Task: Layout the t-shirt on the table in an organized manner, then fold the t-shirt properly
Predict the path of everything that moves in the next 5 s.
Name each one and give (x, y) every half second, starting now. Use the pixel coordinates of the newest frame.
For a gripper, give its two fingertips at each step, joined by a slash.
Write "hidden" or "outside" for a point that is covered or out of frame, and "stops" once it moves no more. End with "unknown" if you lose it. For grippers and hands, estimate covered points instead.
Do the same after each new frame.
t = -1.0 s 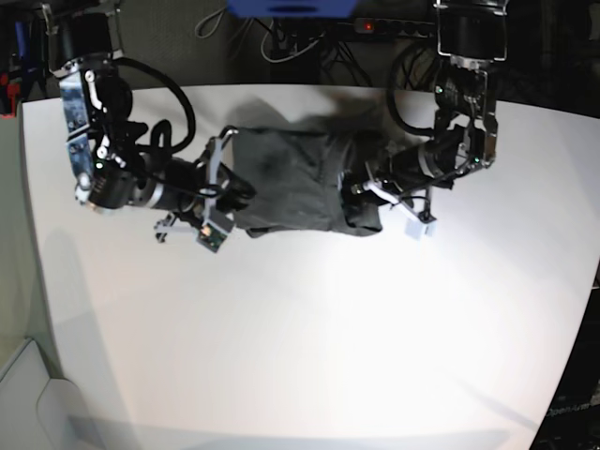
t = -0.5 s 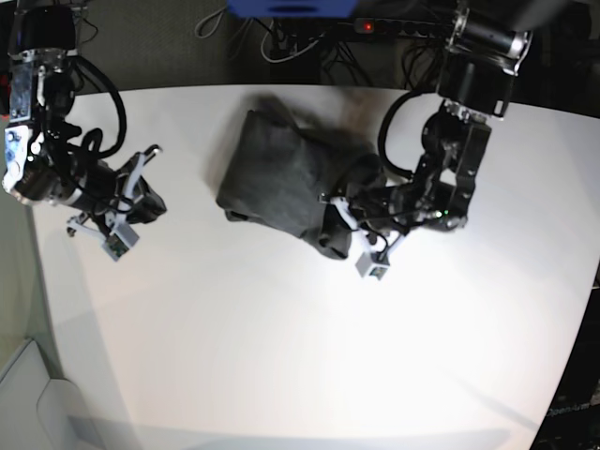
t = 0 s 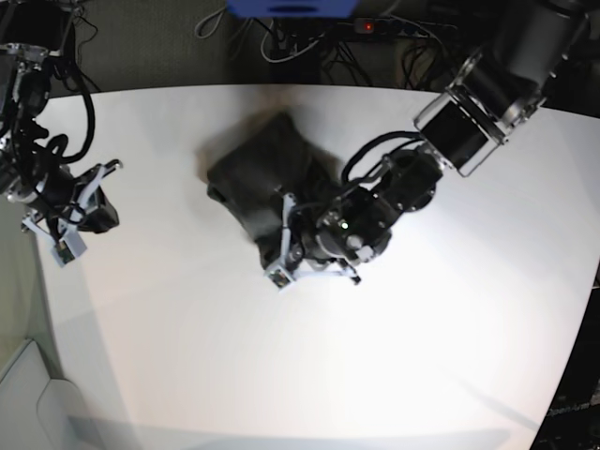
dark grey t-shirt: (277, 189) (264, 184) (266, 187) stops
robot's left gripper: (302, 244)/(296, 238) (272, 236)/(270, 228) (257, 235)/(258, 227) (256, 252)/(259, 223) (253, 297)/(254, 255) (390, 329)/(383, 319) (551, 217)/(551, 216) (540, 178)/(539, 178) (497, 155)/(497, 155) (416, 87)/(416, 86) (397, 26)/(396, 25)
robot's right gripper: (120, 220)/(112, 224) (119, 213)/(112, 218) (120, 205)/(113, 209) (120, 205)/(113, 210) (122, 196)/(115, 201) (180, 202)/(172, 207) (286, 168)/(280, 174) (267, 149)/(262, 153) (252, 127)/(247, 134) (182, 54)/(178, 58) (175, 7)/(174, 8)

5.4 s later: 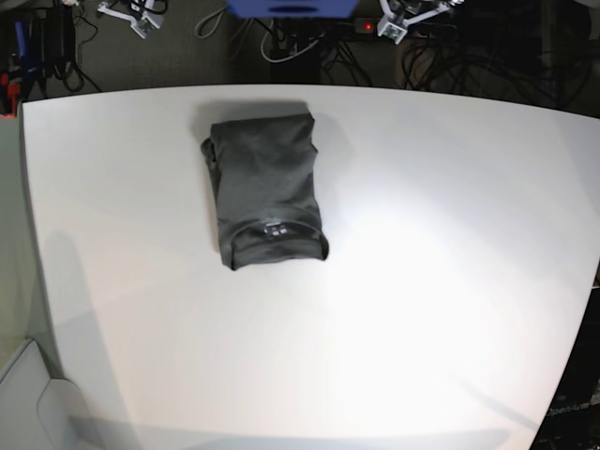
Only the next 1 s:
robot's right gripper: outside outside outside/(190, 0)

